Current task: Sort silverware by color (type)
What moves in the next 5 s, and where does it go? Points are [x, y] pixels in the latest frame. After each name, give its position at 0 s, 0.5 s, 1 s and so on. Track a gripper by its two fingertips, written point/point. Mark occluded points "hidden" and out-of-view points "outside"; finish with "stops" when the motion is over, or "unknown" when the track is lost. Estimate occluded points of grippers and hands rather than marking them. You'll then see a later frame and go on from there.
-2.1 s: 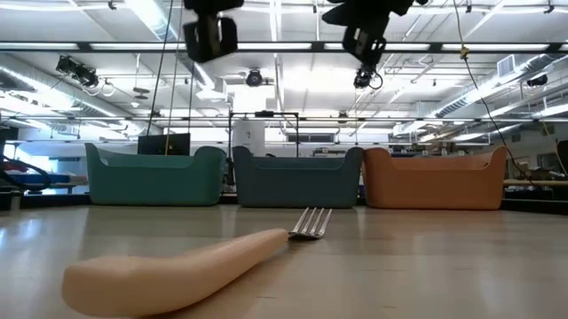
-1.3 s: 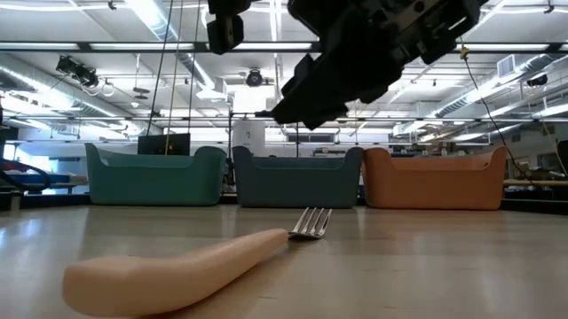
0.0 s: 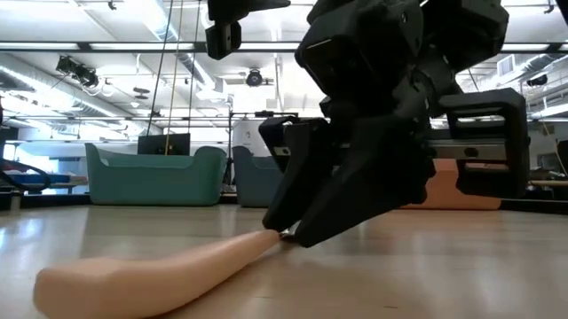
fork with peach handle: [183, 274] [209, 263] [216, 238] [275, 196] [331, 157] [324, 146] [317, 135] [312, 128] hidden hidden hidden
robot's left gripper: [286, 5]/outside [287, 8]/outside [287, 11]/outside [288, 19]/[291, 0] [294, 46]/[298, 32] [294, 43]/[297, 31] [287, 47]/[290, 36] [283, 51]/[286, 41] [253, 23]/[255, 13] outside [109, 14]/[108, 5]
robot's right gripper: [307, 241]/[277, 231] [295, 230]/[268, 221] [302, 267]/[290, 263] [315, 236]/[313, 236] [377, 143]/[377, 143] [357, 126]/[357, 126] [324, 132]/[324, 132] [316, 133]/[317, 133] [317, 107]/[319, 109] [342, 37]/[343, 41] [375, 11]/[375, 15]

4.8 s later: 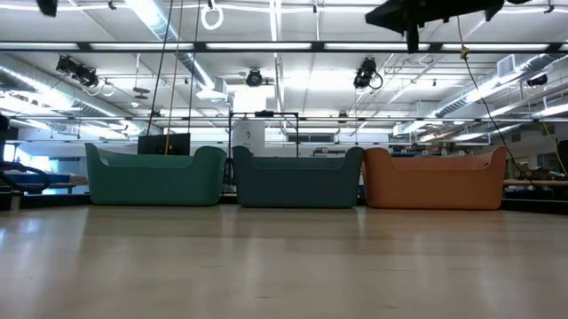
robot's left gripper: outside [137, 43]/[136, 36] [159, 95]/[158, 89] [160, 101]/[160, 96] [160, 104]/[159, 102] [161, 95]/[160, 90] [161, 94]/[160, 89] [160, 91]/[160, 86] stops
robot's right gripper: [366, 17]/[366, 20] [383, 41]/[382, 45] [393, 59]/[391, 63] [403, 99]/[402, 102] [410, 128]/[409, 131] [408, 128]/[407, 130] [429, 49]/[427, 53] [447, 21]/[443, 25] [459, 5]/[455, 10] stops

